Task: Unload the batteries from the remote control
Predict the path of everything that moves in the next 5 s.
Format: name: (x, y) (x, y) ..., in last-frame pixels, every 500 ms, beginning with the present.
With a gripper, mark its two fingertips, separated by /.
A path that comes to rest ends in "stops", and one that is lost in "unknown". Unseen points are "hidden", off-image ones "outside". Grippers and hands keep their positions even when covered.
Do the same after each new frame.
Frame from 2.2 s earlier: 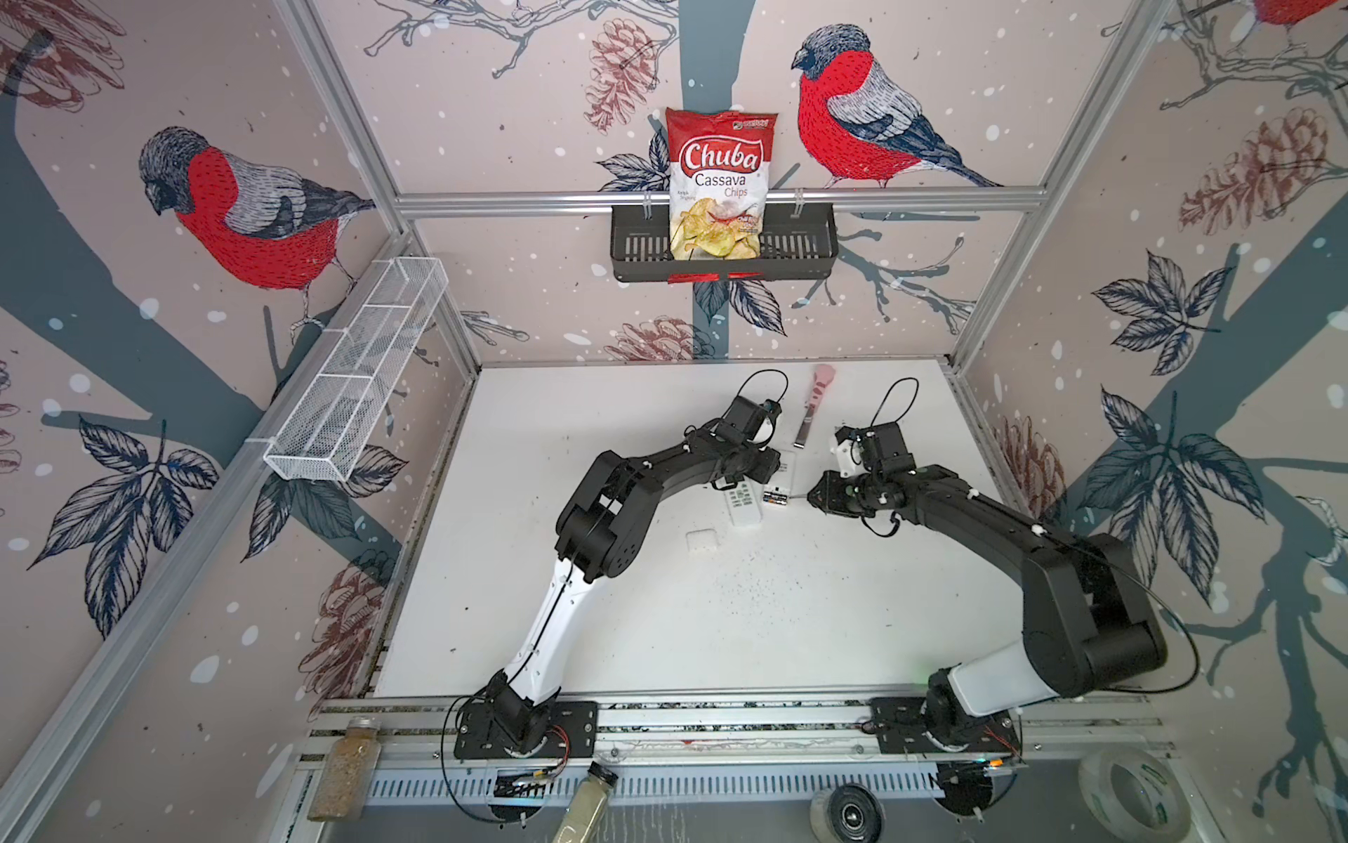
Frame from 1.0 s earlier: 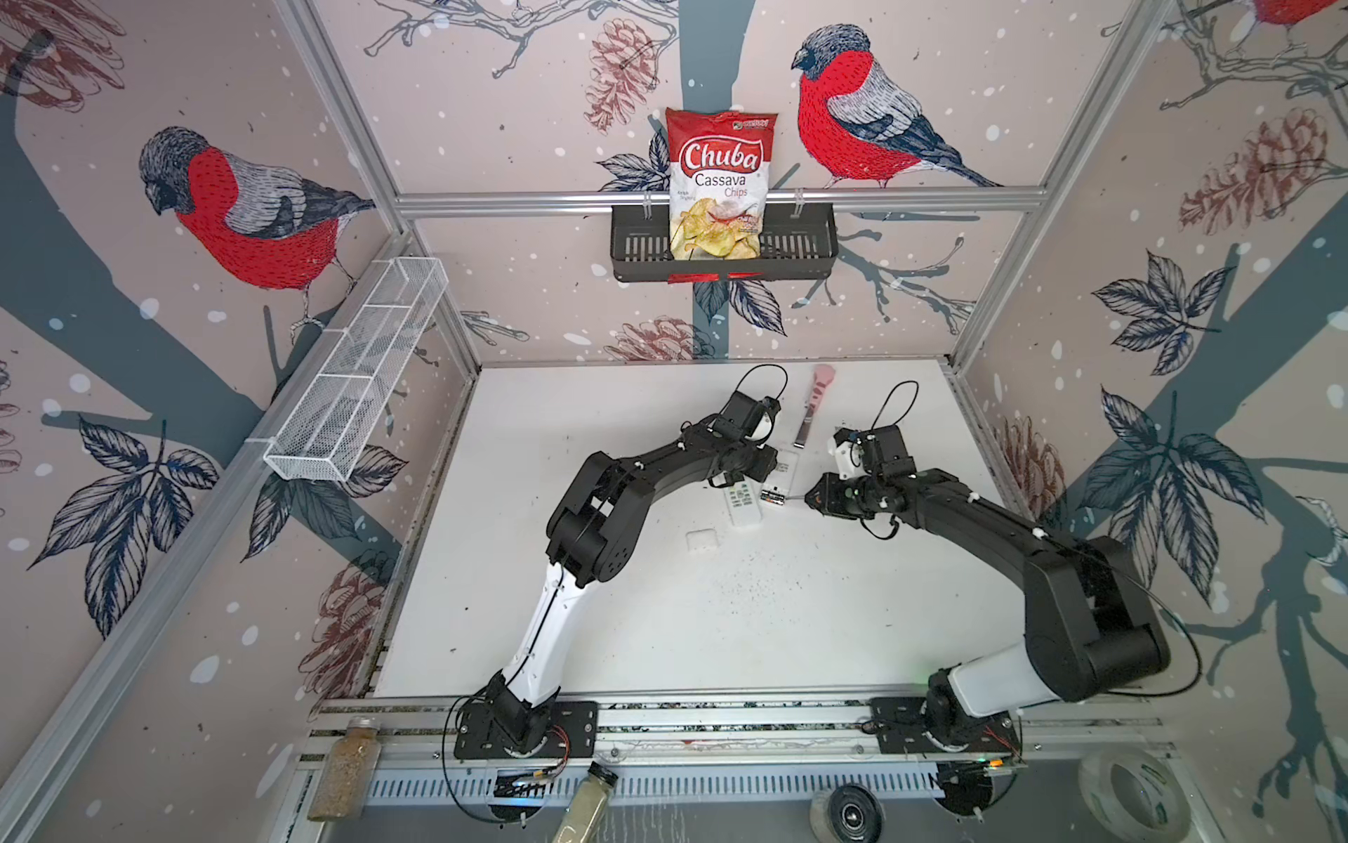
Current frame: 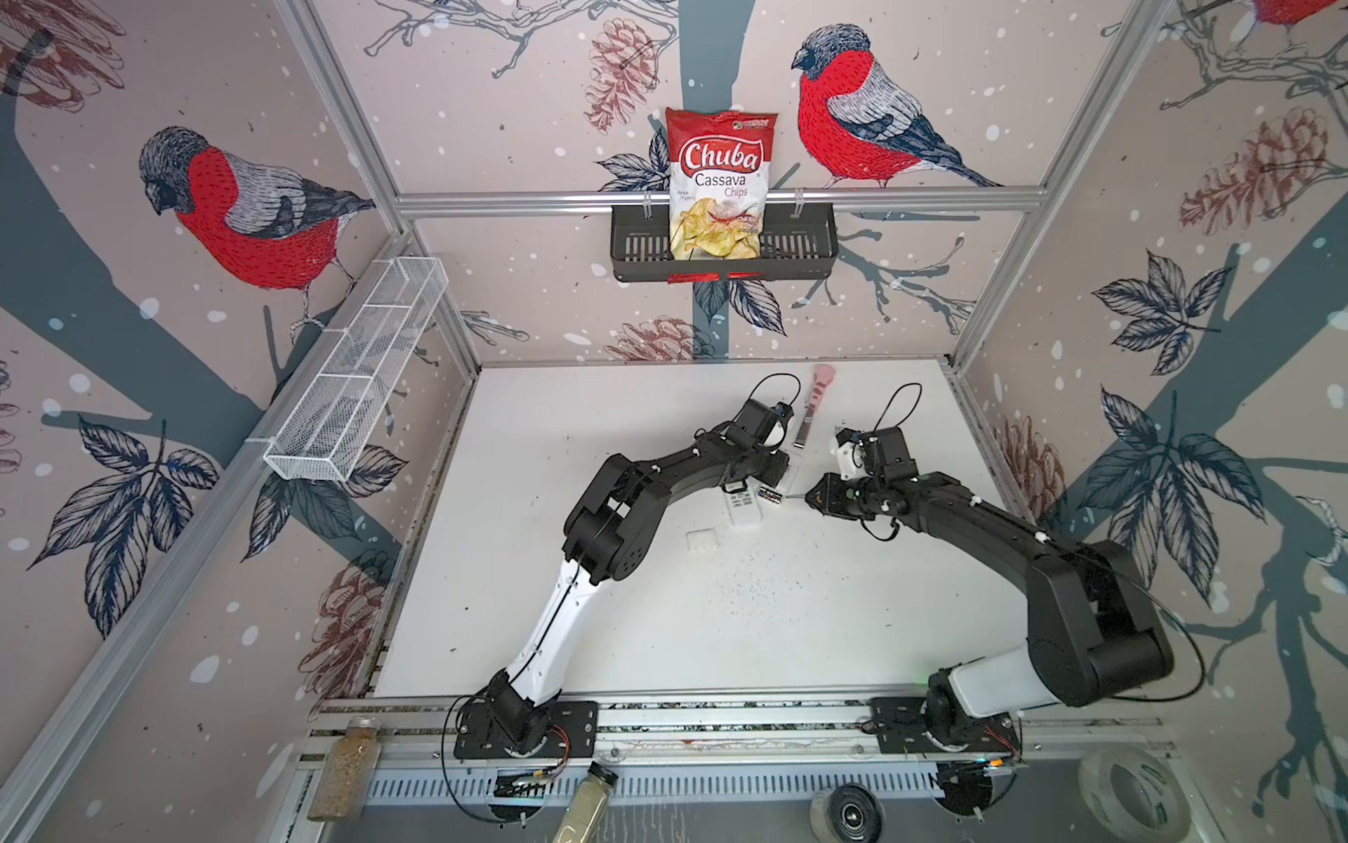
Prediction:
robot's right gripper: (806, 498)/(816, 500) (806, 496)/(816, 498) (805, 496)/(815, 498) (802, 501)/(811, 503) (801, 500)/(810, 502) (797, 499)/(806, 501) (797, 505)/(806, 507) (792, 505)/(801, 507) (793, 502)/(802, 504) (790, 497)/(799, 499) (782, 490)/(790, 492)

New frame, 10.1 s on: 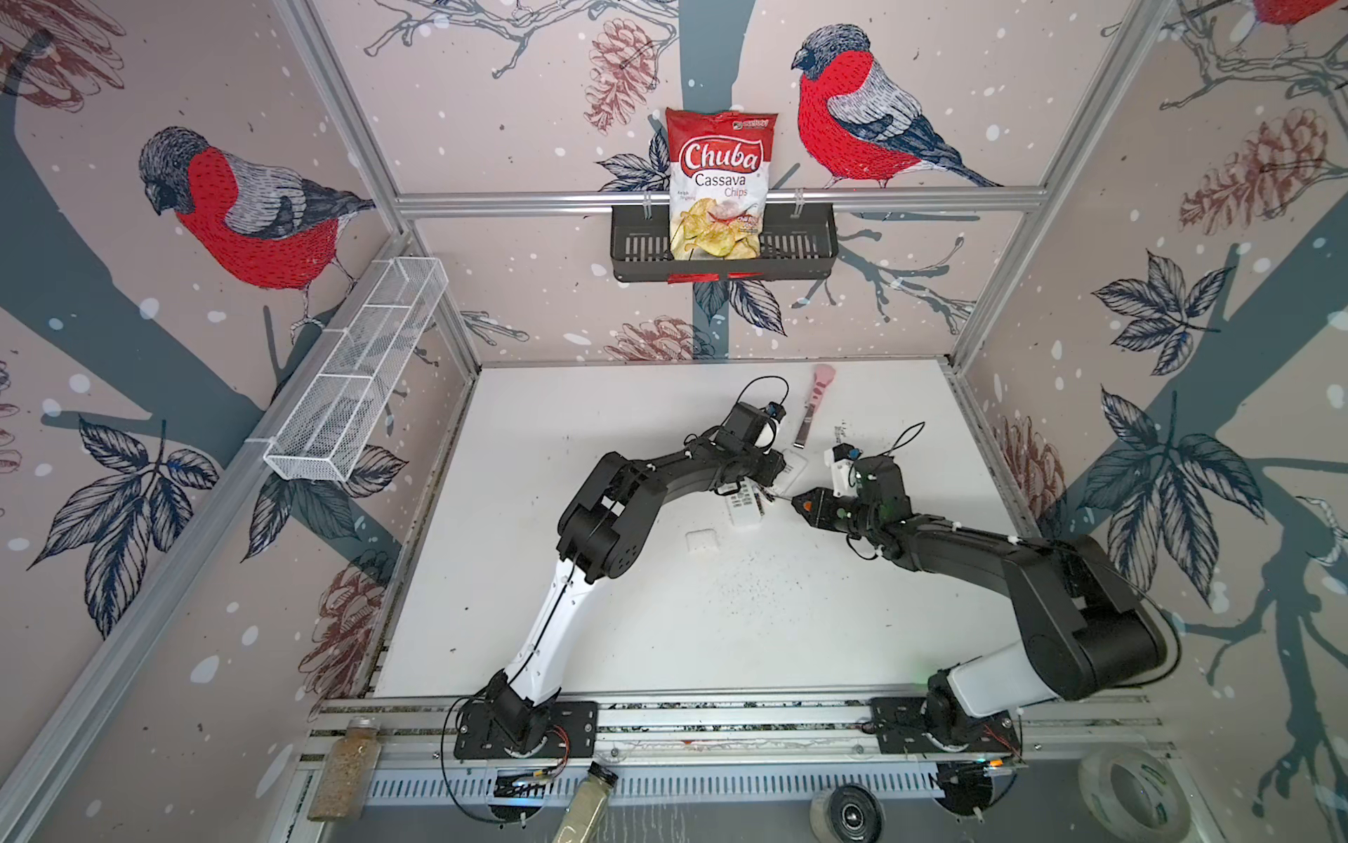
orange and black screwdriver: (798, 504) (788, 507) (804, 499) (842, 491) (830, 502) (823, 510) (828, 508) (835, 510) stops
robot's left gripper: (768, 462)/(782, 470) (768, 462)/(782, 469) (760, 461)/(777, 470) (728, 440)/(769, 457) (708, 449)/(750, 464) (695, 470)/(737, 485) (699, 474)/(739, 481) (699, 482)/(739, 483) (706, 473)/(744, 473) (712, 472)/(749, 473) (716, 482)/(750, 482)
robot's right gripper: (793, 501)/(801, 503) (781, 506)/(789, 507) (796, 498)/(803, 500) (837, 490)/(847, 493) (823, 500)/(834, 503) (811, 508)/(833, 512) (811, 498)/(839, 504) stops

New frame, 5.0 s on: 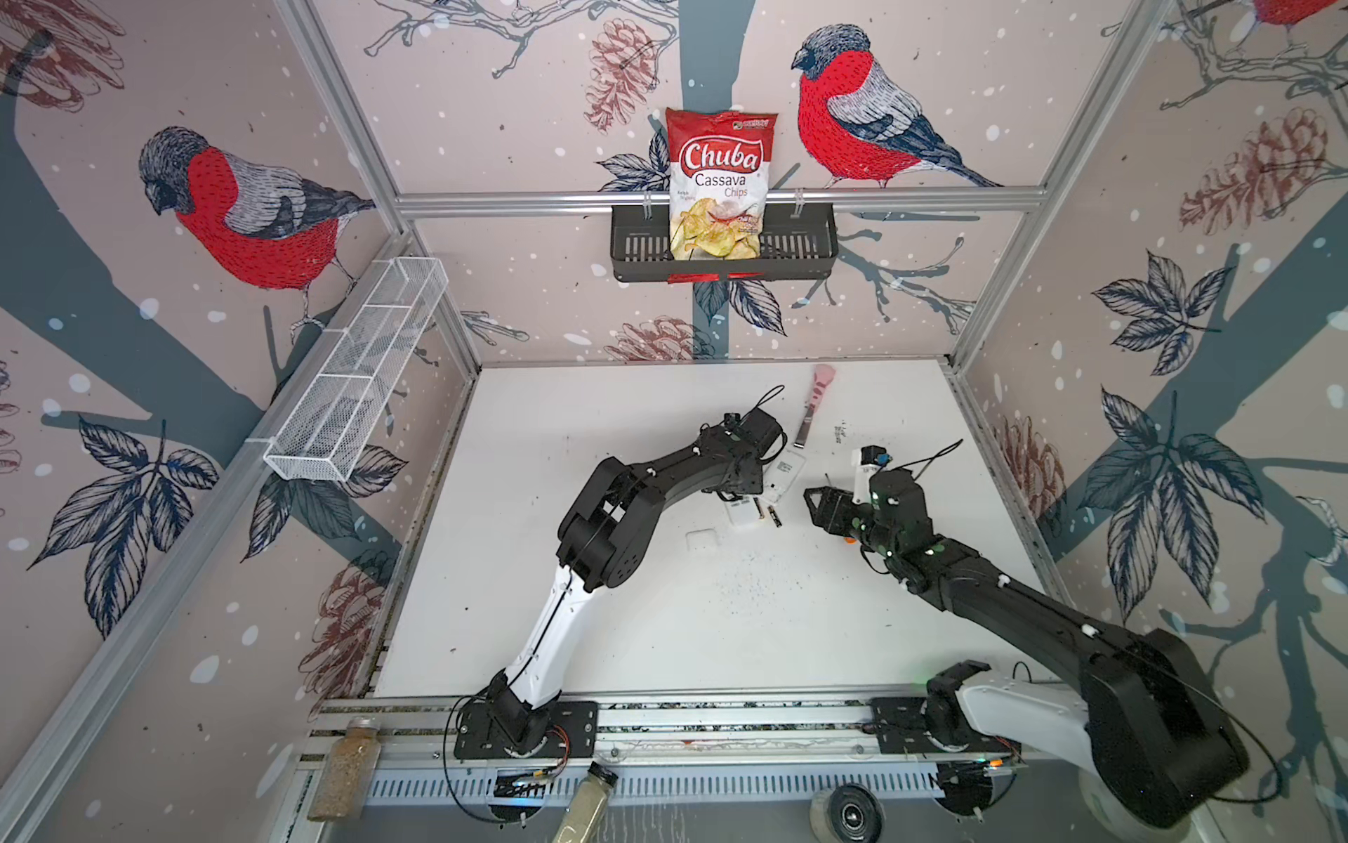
white remote with display and buttons: (739, 499) (729, 502) (727, 501) (730, 488) (723, 451) (746, 416) (756, 405) stops
robot's left gripper: (716, 482)/(750, 482) (716, 481)/(744, 481) (716, 483)/(742, 484) (723, 472)/(750, 472) (721, 434)/(742, 429) (754, 399)/(764, 393) (767, 391)/(768, 384) stops
robot's right gripper: (806, 493)/(835, 499) (806, 493)/(836, 499) (806, 493)/(836, 499) (816, 487)/(845, 494) (790, 475)/(811, 475) (773, 437)/(784, 438) (764, 414)/(771, 418) (754, 404)/(759, 408) stops

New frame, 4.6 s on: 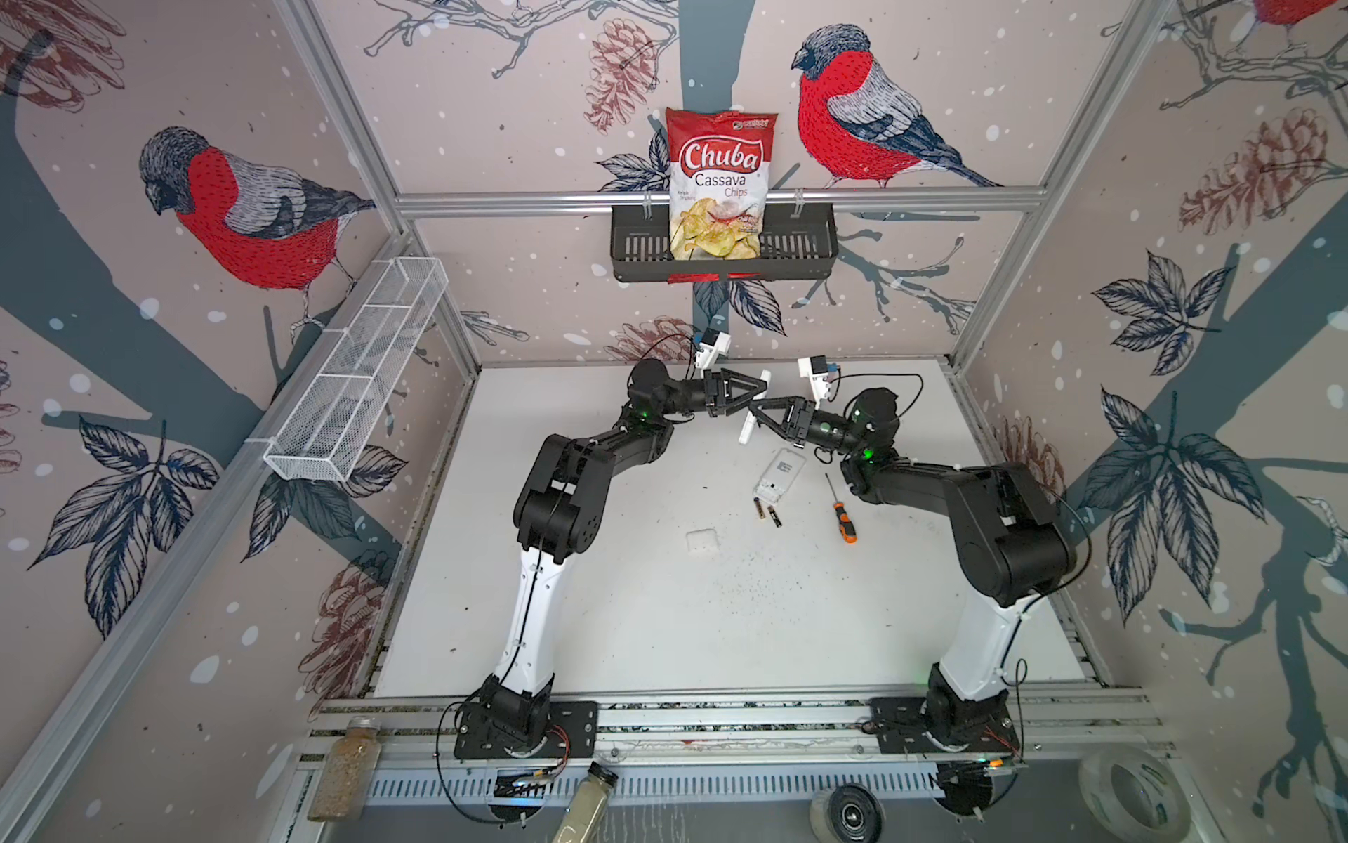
white remote with display and buttons: (754, 407) (754, 409) (758, 413) (736, 438) (720, 472) (718, 476) (737, 453) (756, 428) stops
robot's left gripper: (766, 393)/(766, 386) (765, 395)/(765, 385) (734, 380)/(746, 368) (654, 425)/(687, 410) (624, 465)/(660, 452) (675, 456)/(692, 451) (660, 466)/(681, 462) (691, 476)/(719, 477) (718, 448)/(742, 449) (738, 443)/(756, 443) (745, 439)/(753, 439)
robot's right gripper: (749, 405)/(751, 409) (750, 406)/(751, 410) (752, 412)/(758, 416) (720, 442)/(741, 441) (705, 475)/(729, 467) (705, 480)/(728, 471) (720, 454)/(744, 451) (743, 415)/(764, 426) stops

